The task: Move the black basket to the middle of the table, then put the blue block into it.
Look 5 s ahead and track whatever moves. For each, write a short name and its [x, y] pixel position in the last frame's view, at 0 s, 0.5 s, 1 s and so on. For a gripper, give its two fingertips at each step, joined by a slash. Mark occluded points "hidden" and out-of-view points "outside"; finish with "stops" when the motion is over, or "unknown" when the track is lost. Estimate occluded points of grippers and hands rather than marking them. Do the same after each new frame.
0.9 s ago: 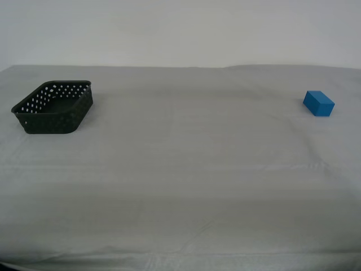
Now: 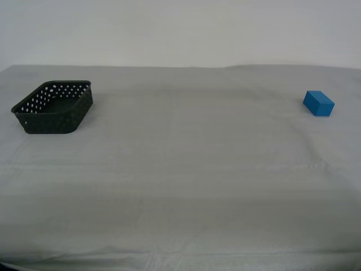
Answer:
black perforated basket: [54, 107] [54, 107] [54, 107] [54, 107] [54, 107] [53, 107] [63, 104] [104, 92] [142, 88] [169, 108] [184, 119]
left gripper: outside outside outside outside outside [5, 89]/[26, 86] [26, 109]/[43, 106] [73, 96]/[82, 94] [115, 87]/[121, 86] [142, 90]/[156, 87] [157, 80]/[178, 75]

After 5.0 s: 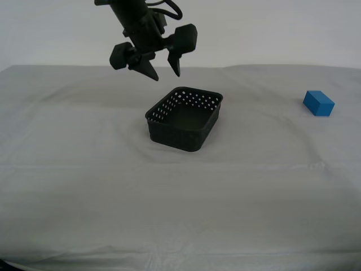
blue block: [319, 103] [319, 103] [319, 103] [319, 103] [302, 98] [254, 83] [206, 68] [186, 69] [180, 109] [179, 116] [179, 116]
left gripper: [157, 81]/[179, 76] [152, 62]/[164, 60] [149, 50]/[153, 49] [148, 49]/[150, 48] [143, 48]/[145, 48] [130, 48]/[133, 48] [118, 48]/[120, 48] [110, 49]/[116, 49] [102, 51]/[121, 51] stops
right gripper: outside outside [318, 83]/[347, 83] [310, 102]/[334, 101] [294, 98]/[312, 96] [247, 83]/[263, 81] [199, 69]/[215, 67] [180, 62]/[196, 61] [177, 62]/[199, 62] stops

